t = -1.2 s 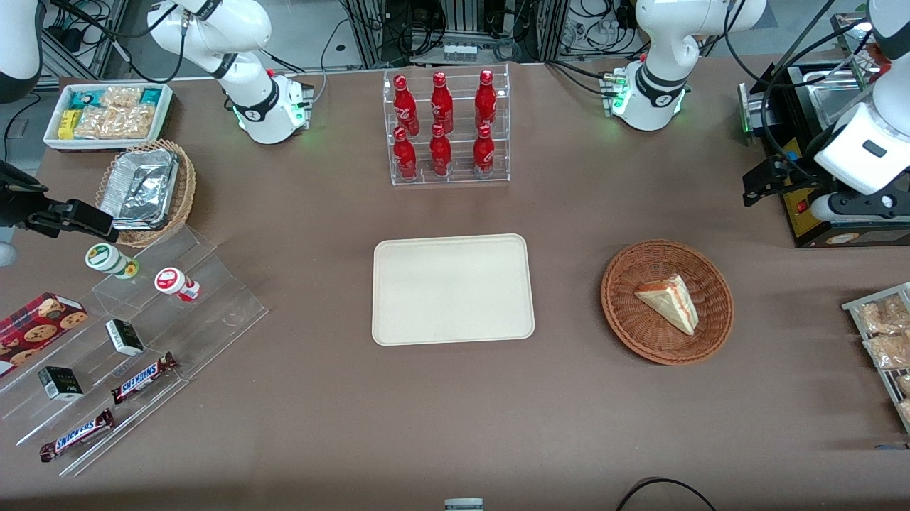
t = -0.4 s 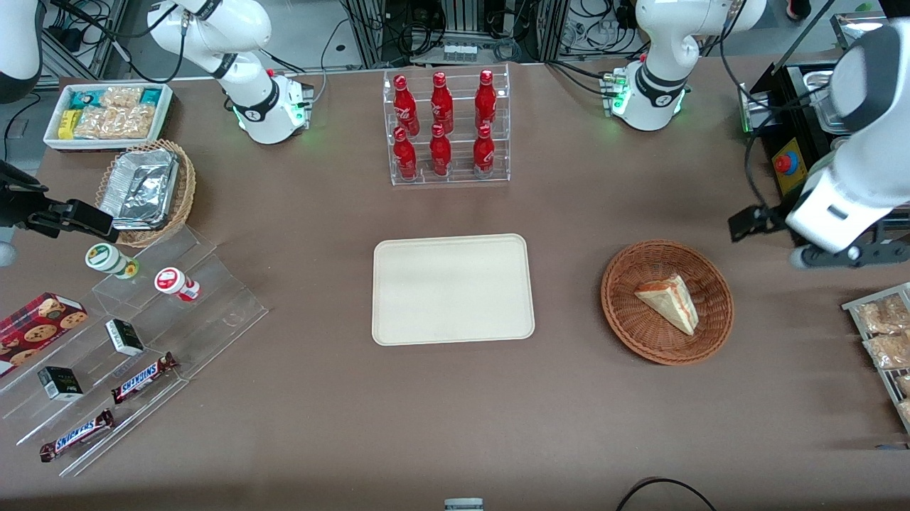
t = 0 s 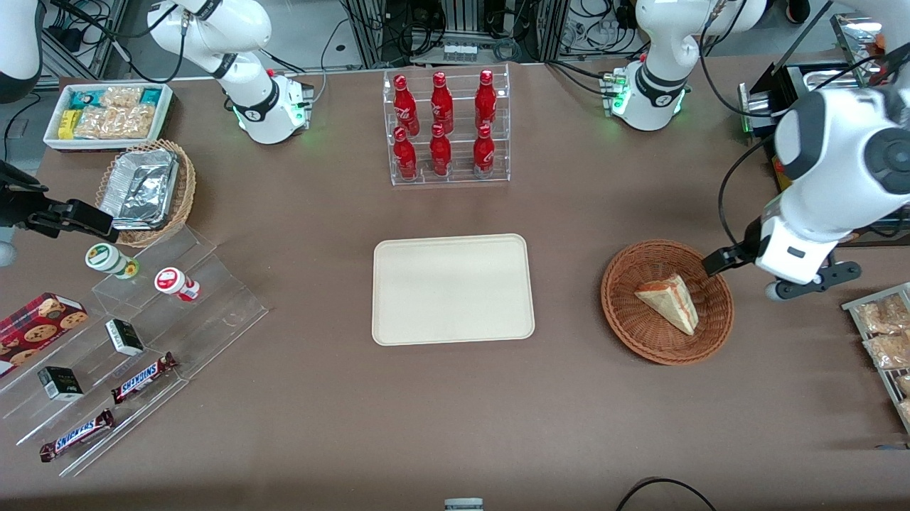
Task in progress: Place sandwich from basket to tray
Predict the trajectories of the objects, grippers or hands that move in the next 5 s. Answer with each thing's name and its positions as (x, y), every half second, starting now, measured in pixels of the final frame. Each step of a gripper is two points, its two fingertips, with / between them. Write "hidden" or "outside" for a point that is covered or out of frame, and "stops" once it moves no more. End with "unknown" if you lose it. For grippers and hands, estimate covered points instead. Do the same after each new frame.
triangular sandwich: (670, 302) (670, 302) (670, 302) (670, 302) (670, 305) (667, 306) (637, 299) (574, 291) (505, 289) (471, 288) (456, 285)
gripper: (709, 273)/(754, 258) (689, 286)/(721, 263) (679, 290)/(706, 264) (663, 301)/(686, 273) (657, 300)/(677, 276) (666, 298)/(673, 290) (654, 283)/(660, 279) (562, 263)/(569, 261) (495, 254)/(502, 253) (464, 261)/(471, 261) (451, 259)/(457, 259)

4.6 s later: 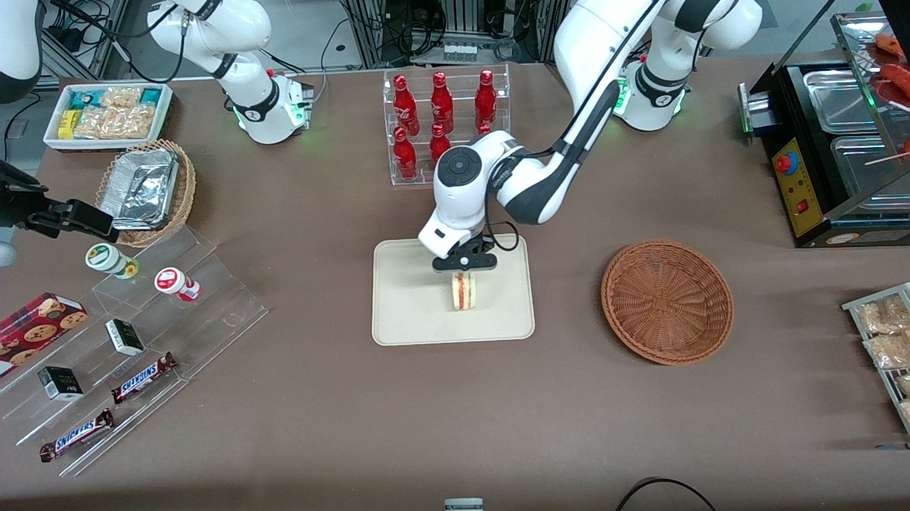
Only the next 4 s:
triangular sandwich: (464, 288) (453, 284) (452, 280) stops
gripper: (460, 262)/(467, 261) (451, 258)/(457, 258) (442, 258)/(463, 258) (445, 253)/(486, 249) (514, 254)/(563, 245) (614, 243)/(667, 234) (704, 219)/(761, 215) (742, 199)/(800, 197) (754, 197)/(814, 195)

